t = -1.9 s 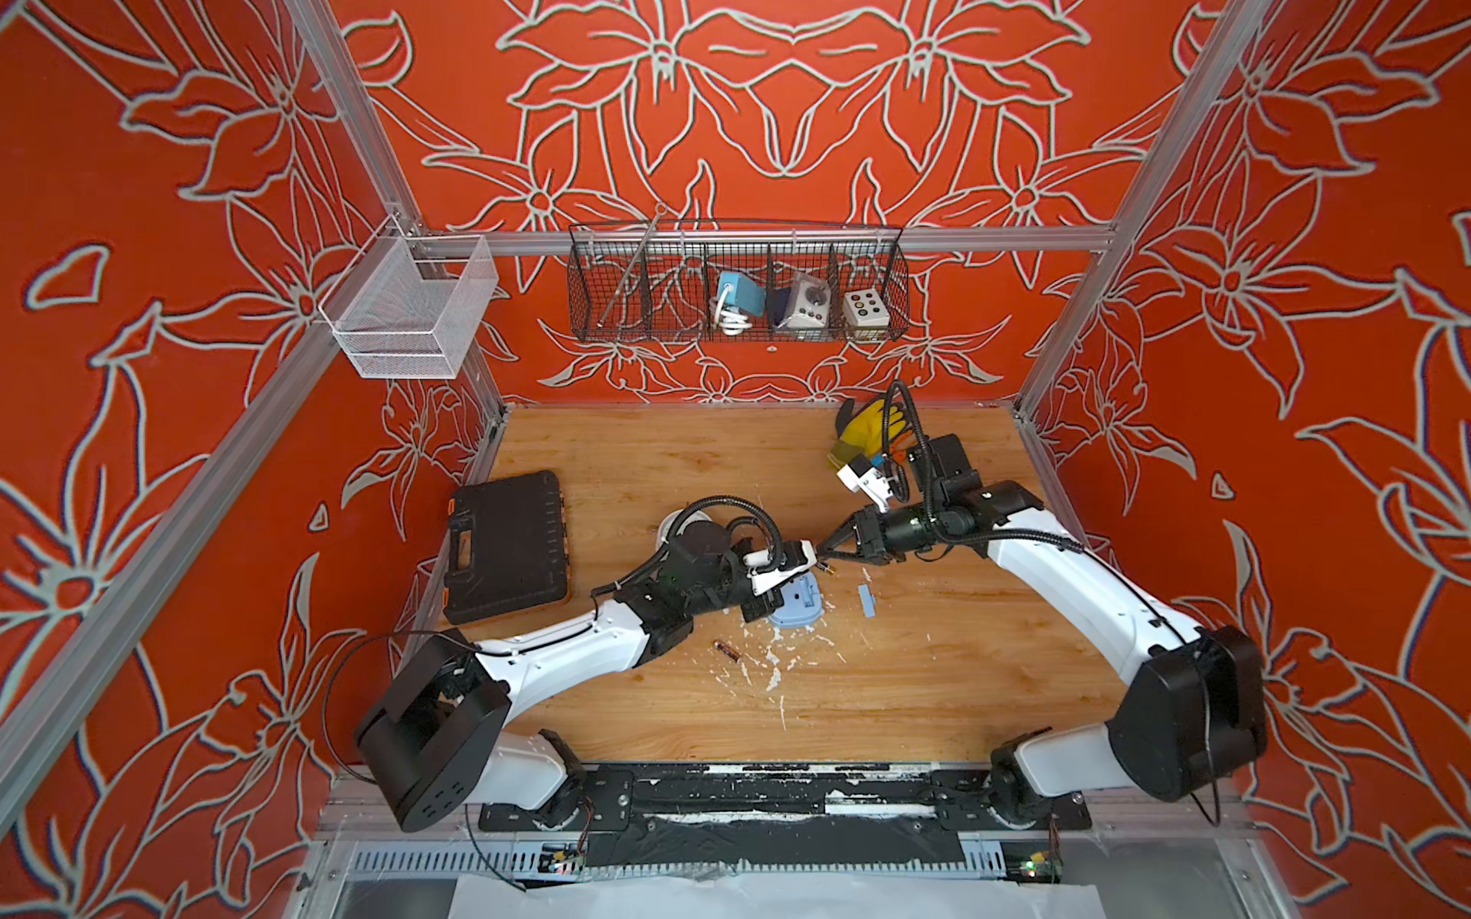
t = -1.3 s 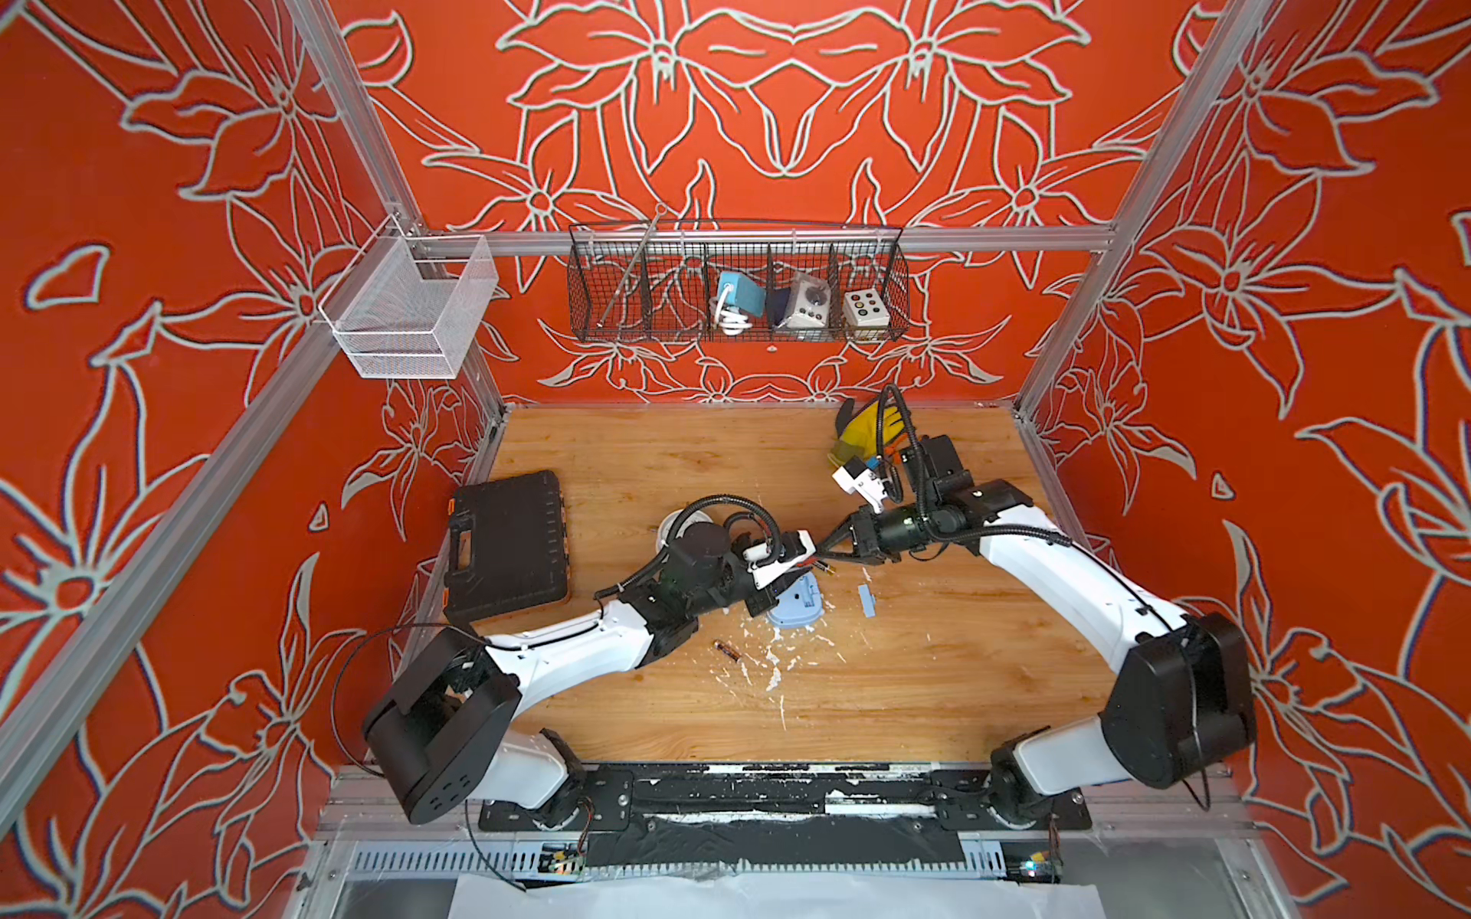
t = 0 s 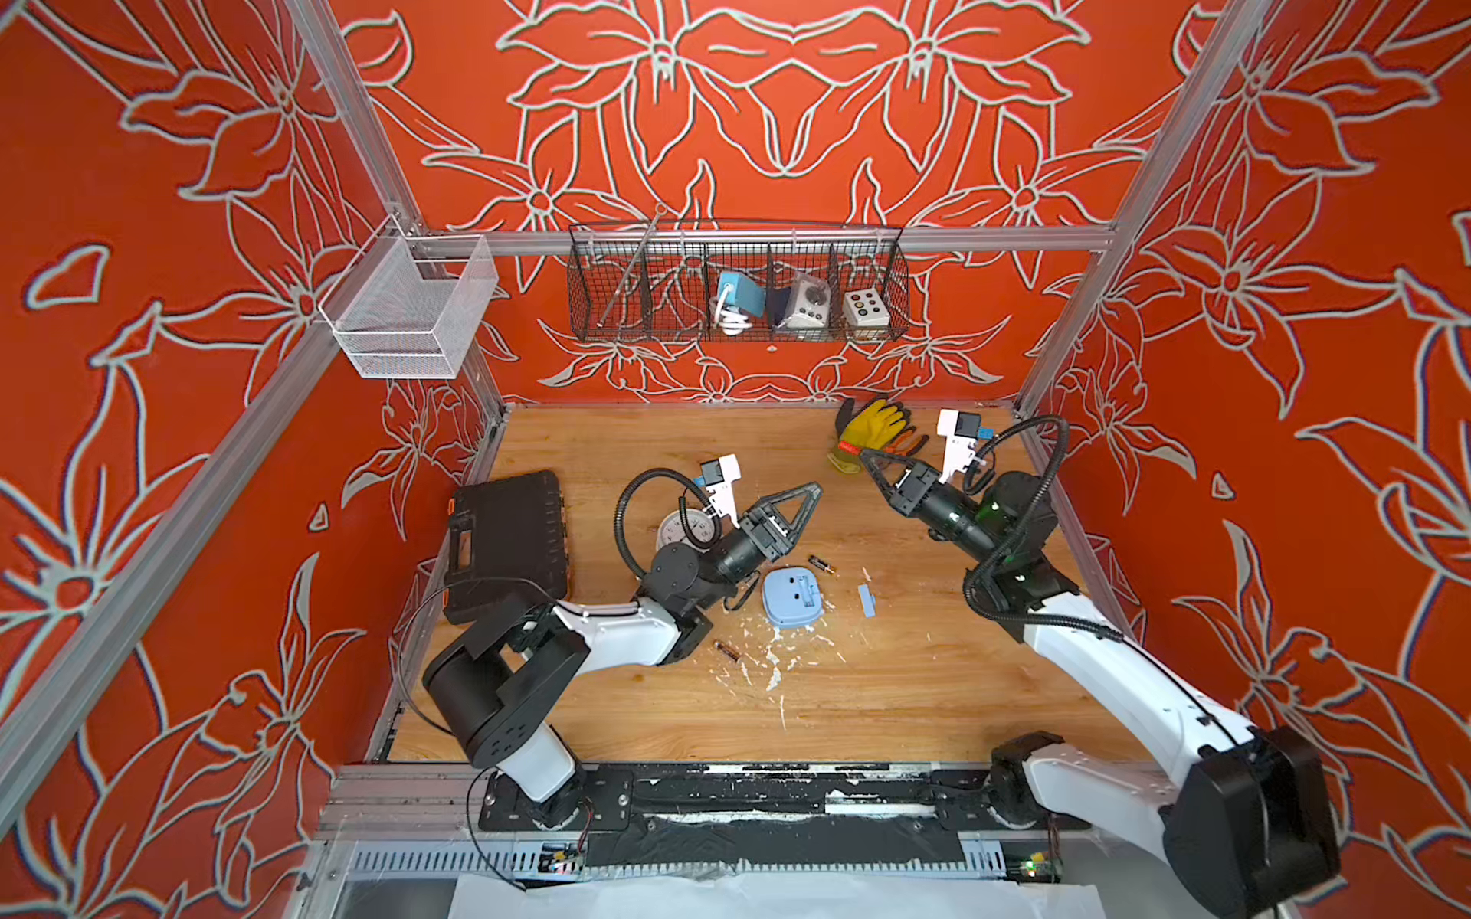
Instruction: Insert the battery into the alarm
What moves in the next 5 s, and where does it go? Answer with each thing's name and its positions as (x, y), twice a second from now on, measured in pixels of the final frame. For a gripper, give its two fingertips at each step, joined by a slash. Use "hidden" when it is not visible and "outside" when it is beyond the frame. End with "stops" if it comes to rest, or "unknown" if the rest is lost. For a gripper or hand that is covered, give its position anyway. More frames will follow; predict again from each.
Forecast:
red battery: (850, 448) (841, 453) (839, 461) (833, 468) (825, 483) (815, 531) (805, 566) (800, 581) hidden hidden (798, 586)
left gripper: (818, 489)/(814, 485) (834, 464)/(830, 459) (836, 464)/(832, 459) (828, 468)/(824, 462) (819, 480)/(815, 473) (814, 523)/(810, 516) (808, 562)/(803, 556) (805, 582)/(798, 577) (806, 585)/(798, 581) (789, 591)/(781, 580) (772, 597)/(765, 582)
right gripper: (862, 450)/(860, 457) (853, 450)/(850, 457) (849, 458)/(848, 465) (854, 469)/(848, 477) (859, 488)/(849, 497) (856, 536)/(854, 545) (852, 565)/(853, 572) (850, 565)/(853, 574) (850, 567)/(851, 574) (834, 563)/(835, 572) (814, 558)/(816, 569)

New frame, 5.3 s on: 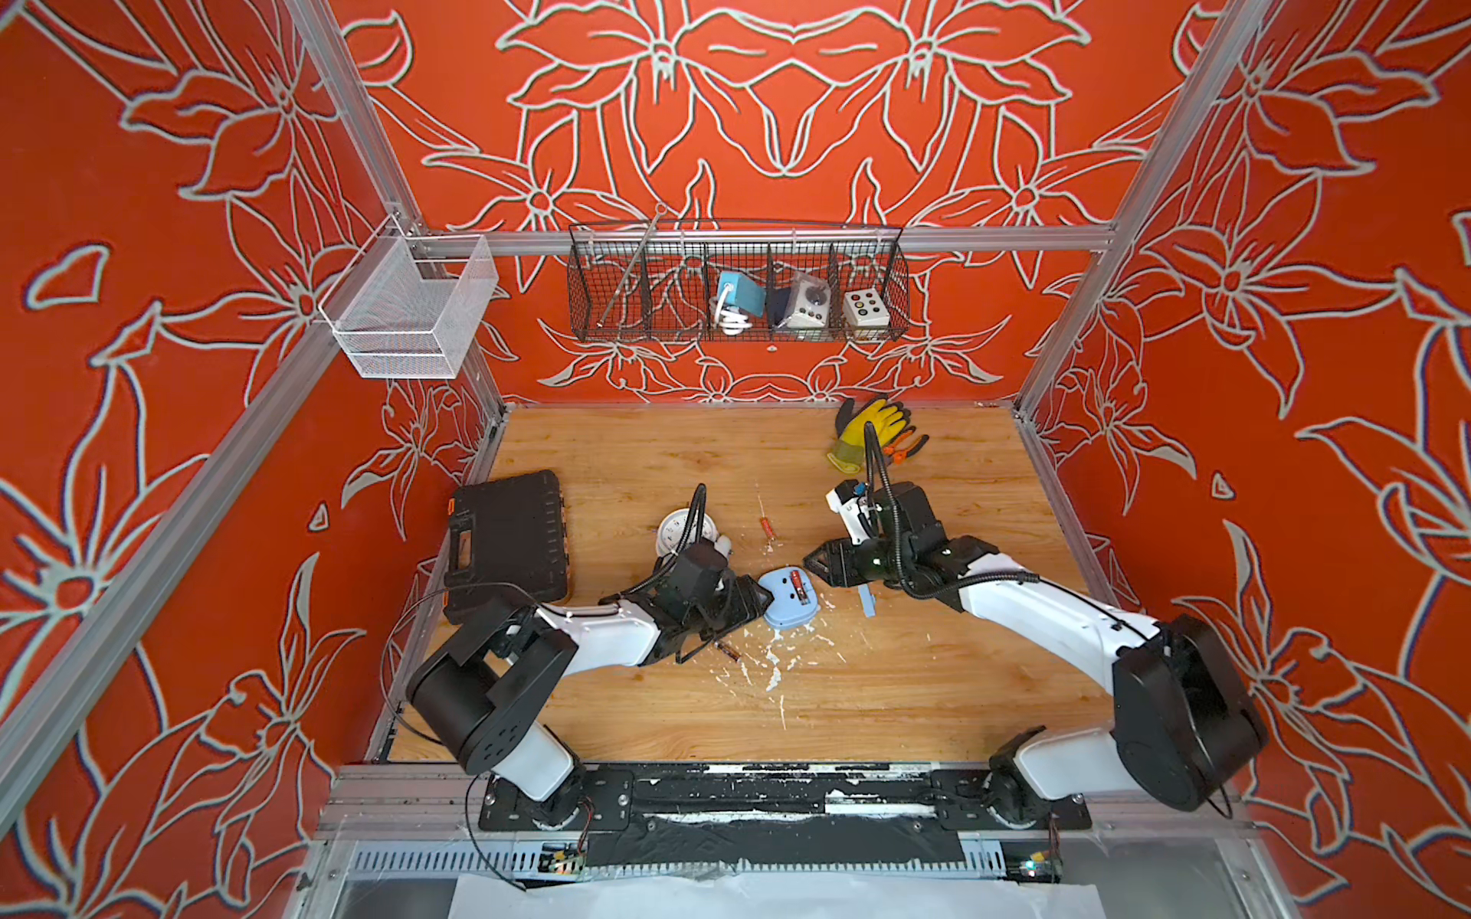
right gripper: (804, 558)/(807, 567) (800, 551)/(804, 558) (801, 561)/(807, 571) (802, 571)/(810, 583) (805, 577)/(814, 591) (807, 579)/(816, 593) (810, 582)/(818, 596) (811, 586)/(818, 600) (820, 576)/(826, 589) (846, 568)/(850, 580) (866, 585)/(872, 598)

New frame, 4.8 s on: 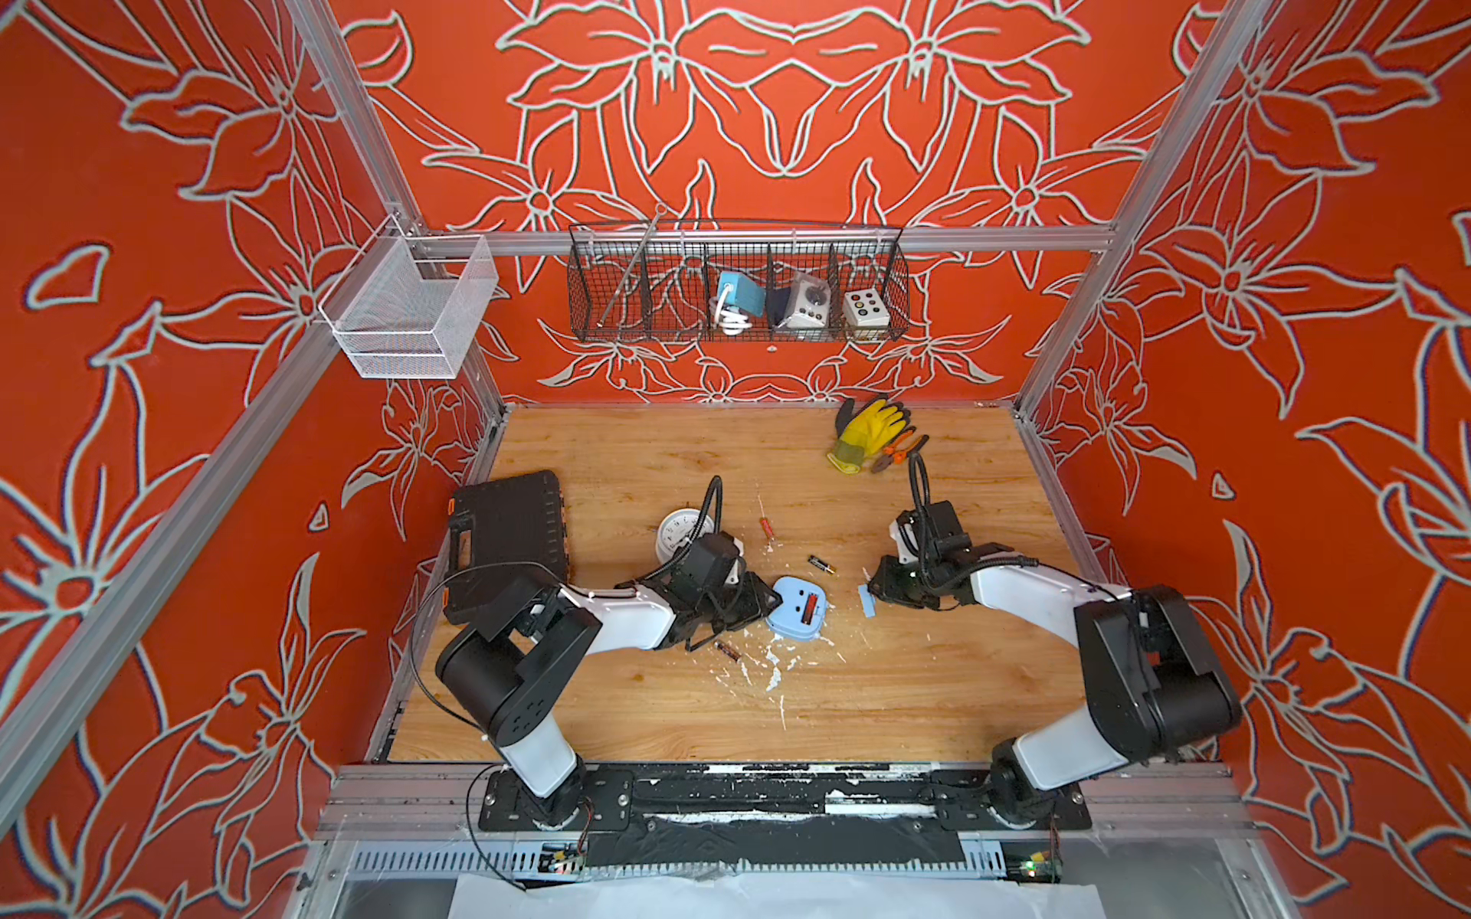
light blue battery cover: (867, 600) (867, 600) (864, 602) (862, 599) (855, 591) (839, 595) (821, 607) stops
right gripper: (867, 584)/(871, 595) (864, 588)/(873, 602) (866, 595)/(873, 608) (868, 593)/(873, 605) (862, 586)/(867, 598) (846, 590)/(851, 601) (827, 600)/(832, 611) stops

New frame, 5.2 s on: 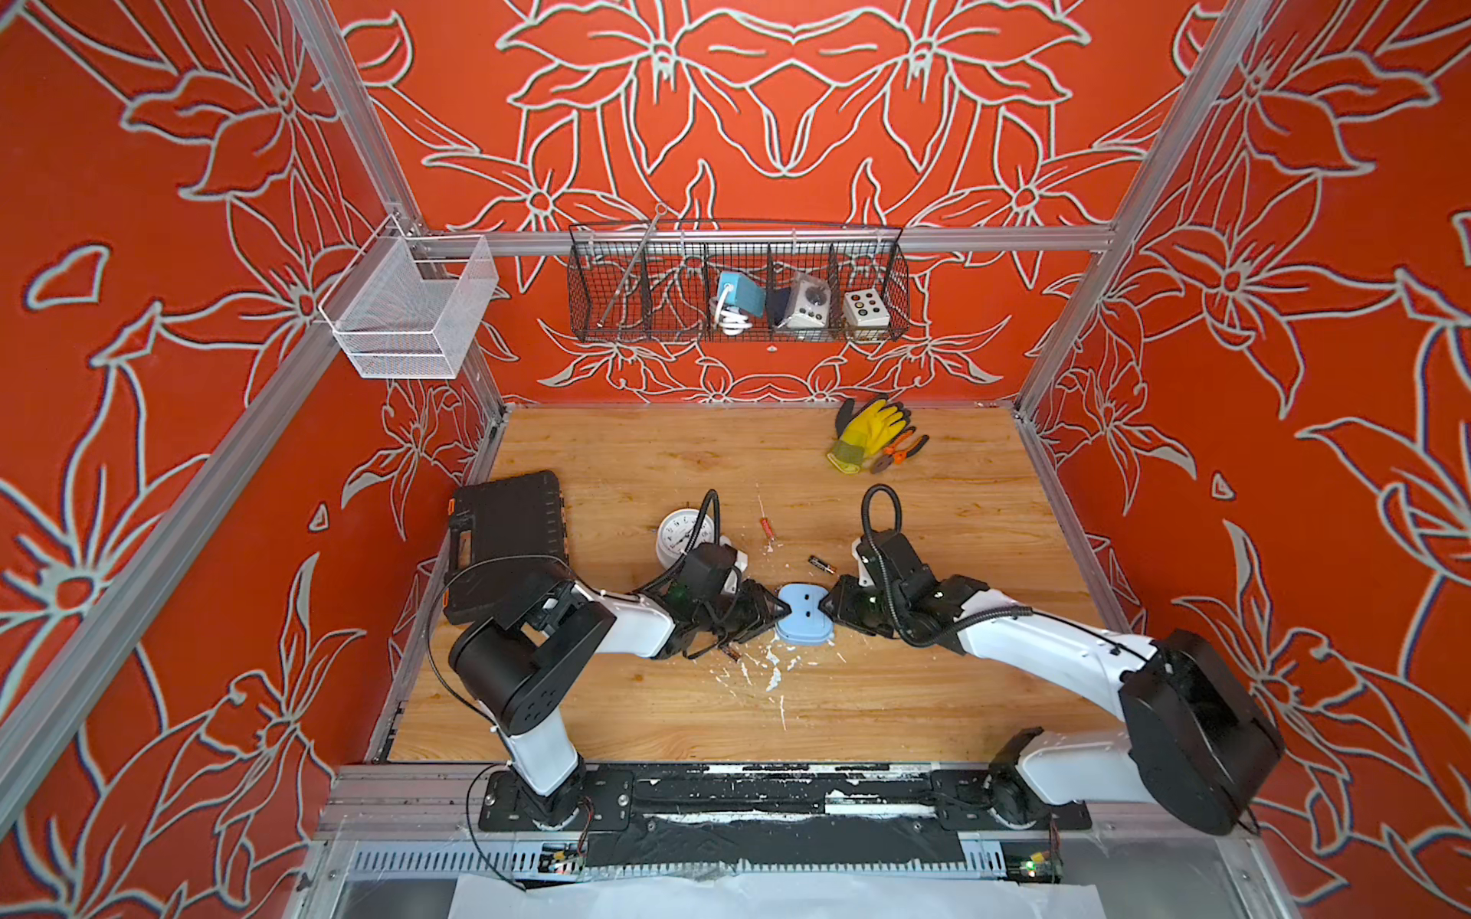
light blue square alarm clock: (802, 613) (802, 613) (802, 613) (802, 613) (802, 613) (802, 613) (804, 613) (804, 613) (804, 586) (801, 576) (802, 573)
left gripper: (791, 609)/(784, 600) (791, 609)/(784, 600) (791, 609)/(784, 600) (783, 581)/(773, 572) (730, 596)/(729, 575) (716, 604)/(716, 579) (715, 606)/(715, 581) (719, 609)/(722, 584) (738, 623)/(756, 586) (768, 611)/(791, 580) (776, 605)/(798, 579)
right gripper: (818, 602)/(823, 611) (820, 604)/(825, 613) (821, 604)/(825, 613) (813, 569)/(814, 601) (780, 570)/(782, 607) (767, 578)/(771, 617) (767, 583)/(772, 620) (770, 584)/(775, 618) (784, 554)/(781, 588) (782, 548)/(787, 577) (783, 545)/(790, 573)

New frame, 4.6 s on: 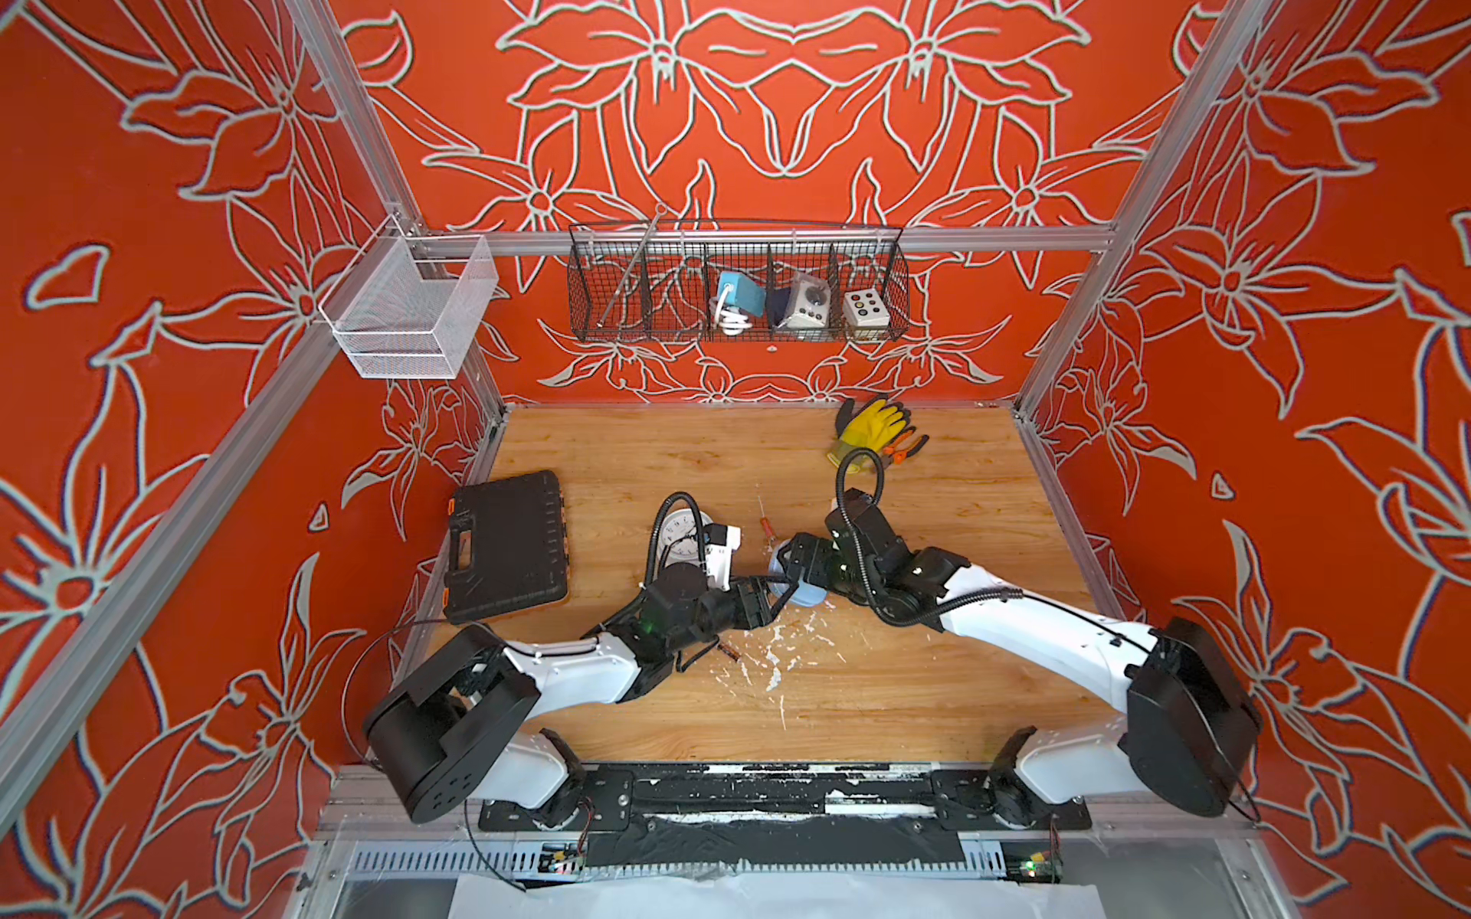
light blue square alarm clock: (800, 574) (802, 572) (798, 558) (784, 528) (793, 526) (795, 528) (799, 528) (813, 497) (804, 484) (793, 487) (793, 489)
left gripper: (775, 609)/(798, 579) (777, 604)/(798, 579) (777, 595)/(798, 572) (784, 553)/(763, 526) (804, 559)/(773, 533) (802, 562)/(774, 533) (800, 565)/(771, 531) (800, 582)/(753, 538) (769, 562)/(733, 538) (751, 553)/(728, 538) (720, 542)/(702, 527)
right gripper: (781, 547)/(788, 574) (784, 545)/(791, 572) (804, 540)/(807, 570) (818, 523)/(838, 549) (815, 513)/(844, 546) (808, 514)/(834, 545) (810, 515)/(836, 543) (821, 483)/(844, 509) (809, 471)/(832, 496) (798, 471)/(821, 500) (799, 490)/(822, 518)

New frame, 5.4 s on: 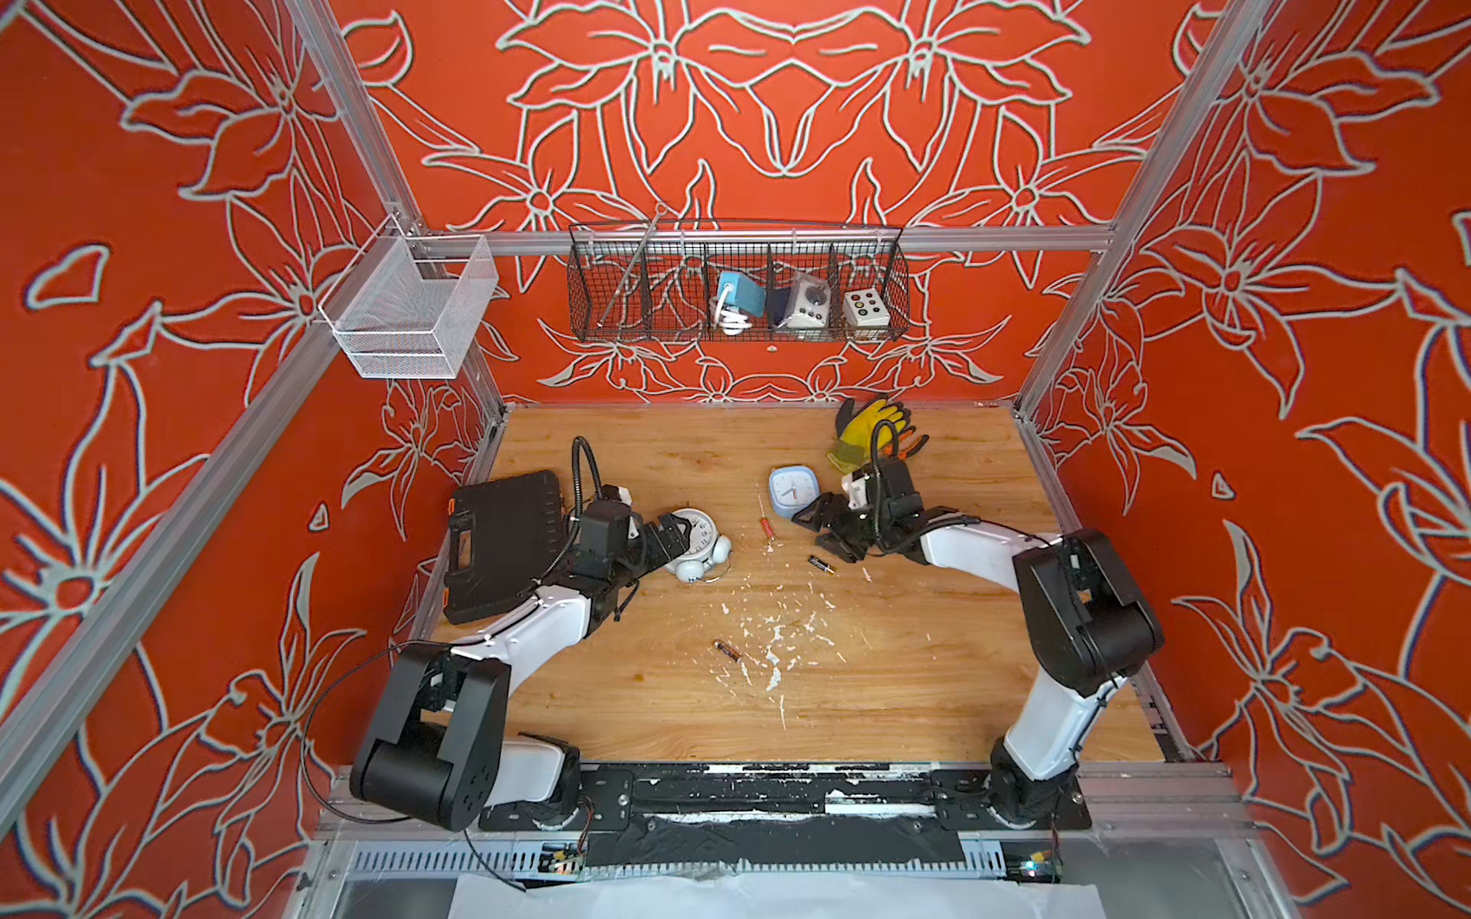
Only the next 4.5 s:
white twin-bell alarm clock: (692, 545) (692, 545) (692, 545) (696, 550) (742, 571) (804, 577) (830, 613) (836, 607) (842, 597) (846, 588)
left gripper: (690, 542)/(676, 515) (683, 548)/(673, 521) (683, 552)/(669, 526) (683, 553)/(671, 528) (701, 562)/(687, 540) (754, 590)/(735, 570) (804, 607)/(784, 586) (808, 617)/(792, 597) (818, 620)/(802, 601) (825, 623)/(809, 604)
right gripper: (793, 519)/(816, 542) (725, 550)/(743, 567) (714, 565)/(727, 574) (720, 565)/(730, 572) (764, 575)/(771, 582) (825, 577)/(832, 584) (850, 607)/(857, 613) (844, 599)/(854, 607) (835, 587)/(851, 597) (827, 577)/(848, 588)

